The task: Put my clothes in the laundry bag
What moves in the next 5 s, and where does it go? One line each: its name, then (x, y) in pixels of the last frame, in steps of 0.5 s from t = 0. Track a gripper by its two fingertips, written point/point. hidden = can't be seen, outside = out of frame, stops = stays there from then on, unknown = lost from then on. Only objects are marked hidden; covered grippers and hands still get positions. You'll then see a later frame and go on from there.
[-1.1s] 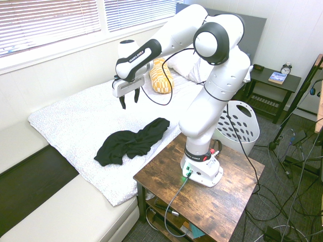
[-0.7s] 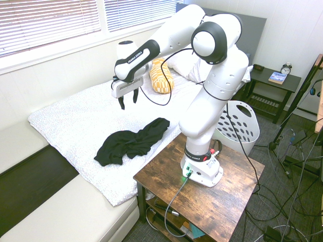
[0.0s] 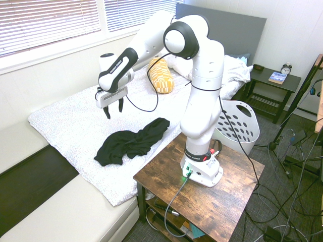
black garment: (131, 143) (131, 143) (131, 143) (131, 143) (131, 143) (131, 143) (131, 143) (131, 142) (130, 138) (126, 121) (130, 92)
robot gripper: (110, 119)/(121, 112) (107, 130)/(117, 122) (105, 141)/(116, 133) (106, 145)/(118, 136) (108, 146)/(119, 137) (111, 145)/(118, 139) (114, 143)/(116, 141) (113, 139)/(115, 138) (110, 120)/(112, 119) (116, 88)/(118, 87) (132, 48)/(134, 47)

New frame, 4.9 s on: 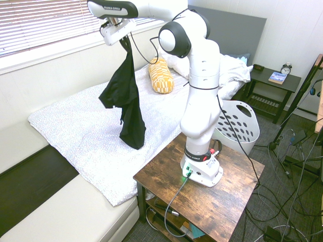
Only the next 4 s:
black garment: (125, 95) (163, 68) (191, 69) (226, 60) (237, 89) (232, 107) (225, 130) hidden hidden
robot gripper: (129, 52)/(131, 51) (157, 19)/(159, 18) outside outside (240, 33)/(242, 32) (239, 75)/(241, 74) (227, 96)/(234, 93) (196, 95)/(208, 90) (169, 94)/(180, 89)

